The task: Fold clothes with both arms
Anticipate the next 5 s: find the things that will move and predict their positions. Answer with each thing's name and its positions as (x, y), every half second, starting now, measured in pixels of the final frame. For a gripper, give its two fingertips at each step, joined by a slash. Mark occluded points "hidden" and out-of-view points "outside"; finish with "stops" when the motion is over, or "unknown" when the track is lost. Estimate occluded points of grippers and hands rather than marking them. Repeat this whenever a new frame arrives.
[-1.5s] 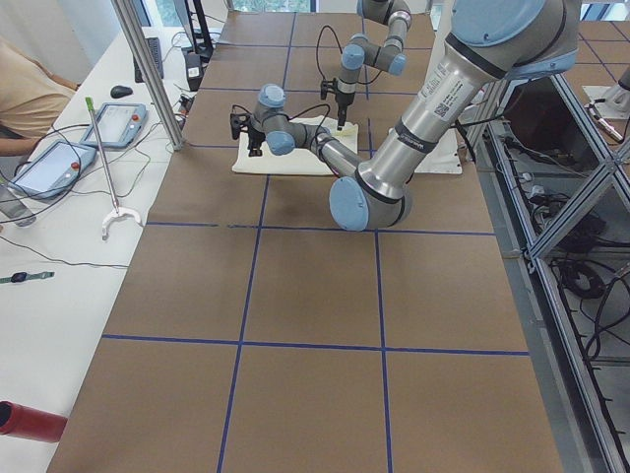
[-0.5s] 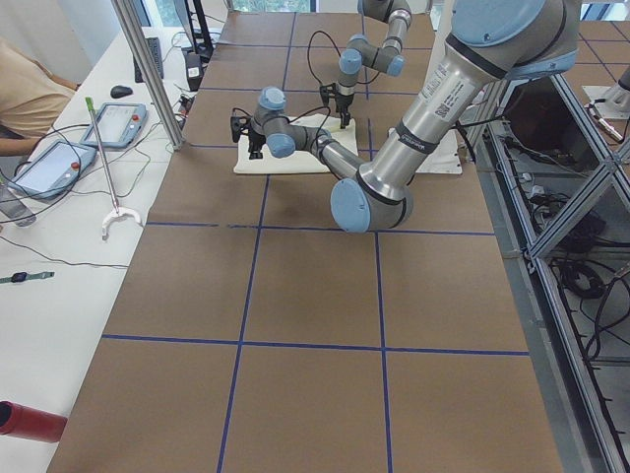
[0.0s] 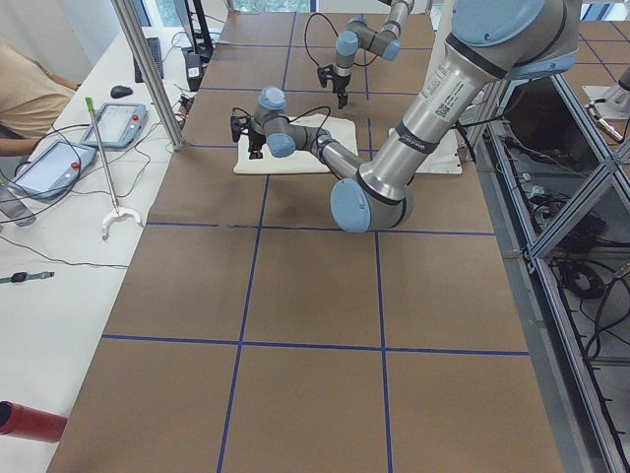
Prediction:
robot's left gripper: (251, 159)/(250, 152) (252, 154)/(251, 147) (252, 154)/(251, 147) (254, 153)/(253, 146) (254, 151)/(254, 144) (255, 151)/(254, 144) (271, 147)/(269, 139) (327, 161)/(322, 150) (358, 168)/(351, 158) (364, 174)/(357, 164) (362, 174)/(357, 168)
robot's right gripper: (340, 110)/(335, 95) (340, 116)/(340, 102) (342, 123)/(351, 116) (338, 124)/(349, 119) (337, 125)/(347, 120) (341, 126)/(345, 124) (346, 122)/(347, 122) stops

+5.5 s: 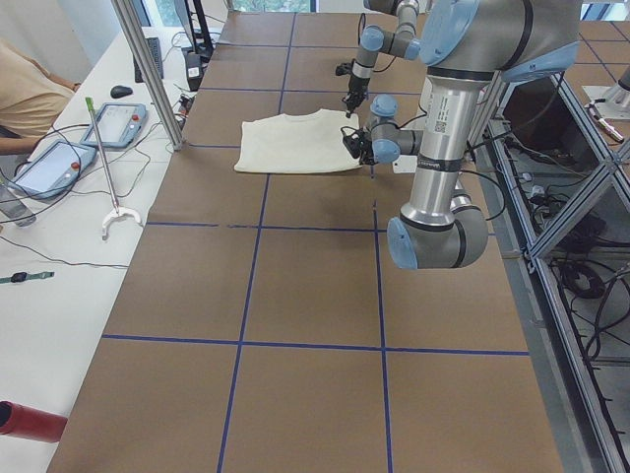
cream shirt: (300, 143) (305, 141) (308, 139) (300, 139) (293, 139) stops
robot's left gripper: (361, 163)/(360, 163) (366, 142)/(366, 142) (351, 124)/(351, 124) (307, 124)/(307, 124) (285, 132)/(284, 132) (277, 140)/(276, 140) (263, 147)/(263, 145) (264, 156)/(265, 143) (277, 157)/(277, 156) (291, 155)/(291, 154) (307, 152)/(307, 152)
robot's right gripper: (348, 119)/(349, 118) (369, 111)/(370, 111) (350, 98)/(351, 98) (316, 99)/(316, 99) (293, 104)/(294, 104) (286, 110)/(287, 110) (281, 115)/(281, 115) stops

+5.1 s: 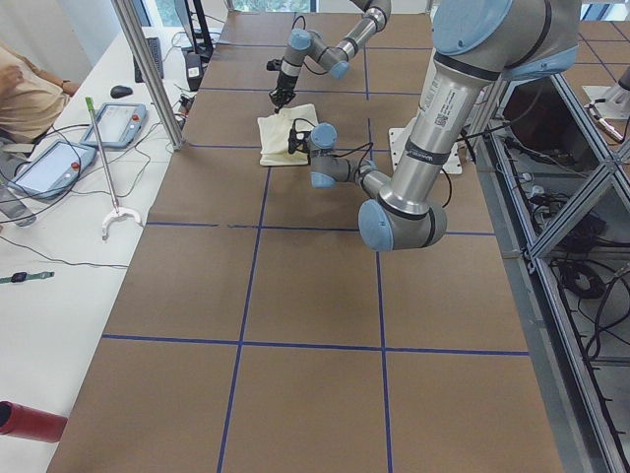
robot's left gripper: (309, 152)/(309, 151) (324, 157)/(324, 157) (331, 155)/(331, 155) (336, 152)/(336, 152) (324, 144)/(324, 144) (309, 142)/(309, 141) (286, 151)/(286, 151) (275, 159)/(276, 153) (272, 162)/(273, 153) (271, 159)/(272, 154) (265, 154)/(265, 154)
robot's right gripper: (277, 114)/(278, 114) (277, 115)/(278, 115) (278, 116)/(279, 116) (277, 116)/(278, 116) (263, 114)/(271, 112) (249, 102)/(265, 99) (252, 105)/(267, 102) (253, 106)/(268, 103) (254, 107)/(270, 104) stops

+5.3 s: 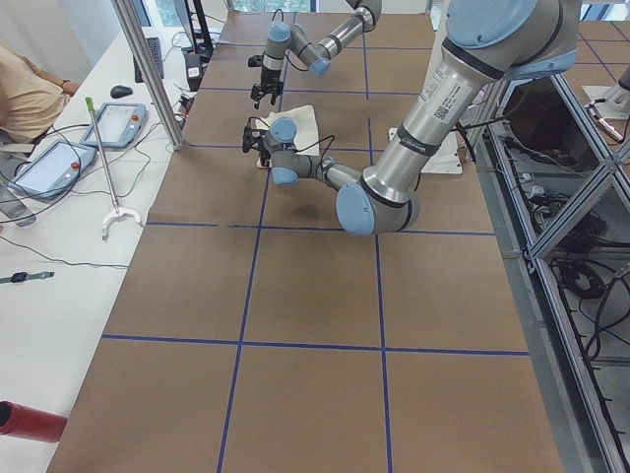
cream shirt: (289, 137) (289, 137) (289, 137) (289, 137) (285, 135) (267, 126) (253, 115) (246, 105) (243, 99) (239, 94) (239, 94)
robot's left gripper: (261, 156)/(261, 156) (261, 160)/(261, 160) (260, 161)/(261, 153) (258, 161)/(259, 152) (258, 166)/(259, 158) stops
robot's right gripper: (257, 110)/(272, 106) (258, 111)/(273, 107) (268, 123)/(282, 119) (283, 138)/(295, 133) (276, 137)/(279, 135) (255, 123)/(256, 123) (248, 110)/(248, 109) (238, 88)/(238, 87) (239, 77)/(239, 76) (242, 88)/(245, 85) (234, 83)/(241, 78)

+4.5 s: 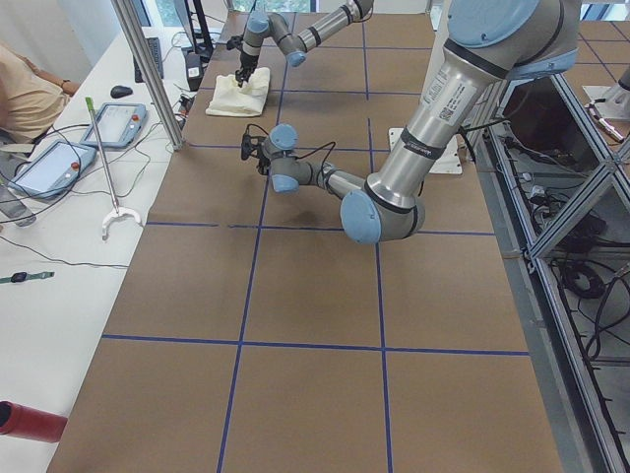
robot's left gripper: (259, 167)/(259, 158) (259, 168)/(260, 159) (259, 171)/(260, 162) (260, 172)/(260, 163) (260, 173)/(260, 164) (260, 172)/(260, 163) (259, 172)/(260, 162) (260, 173)/(260, 164) (260, 171)/(261, 162) (264, 151)/(264, 141) (267, 132)/(266, 123)
robot's right gripper: (242, 88)/(245, 85) (233, 82)/(240, 78) (232, 76)/(238, 70) (228, 75)/(233, 70) (226, 76)/(231, 72) (229, 78)/(233, 75) (230, 75)/(231, 74) (227, 65)/(228, 65) (222, 64)/(226, 59) (217, 61)/(229, 54) (224, 51)/(236, 46)

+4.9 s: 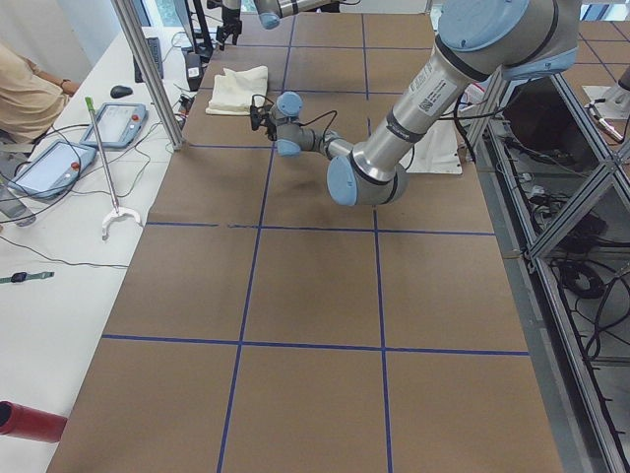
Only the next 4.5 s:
robot's left gripper: (267, 134)/(266, 125) (264, 121)/(263, 111) (262, 116)/(261, 103) (250, 104)/(250, 90) (220, 118)/(223, 104) (186, 160)/(193, 146) (144, 213)/(157, 199) (115, 265)/(134, 251) (160, 289)/(179, 263) (213, 296)/(231, 265)
robot's right gripper: (223, 52)/(235, 47) (230, 47)/(241, 42) (232, 47)/(243, 42) (231, 49)/(242, 44) (237, 49)/(247, 44) (244, 60)/(253, 55) (260, 52)/(269, 47) (288, 28)/(291, 20) (306, 13)/(305, 4) (308, 14)/(308, 5)

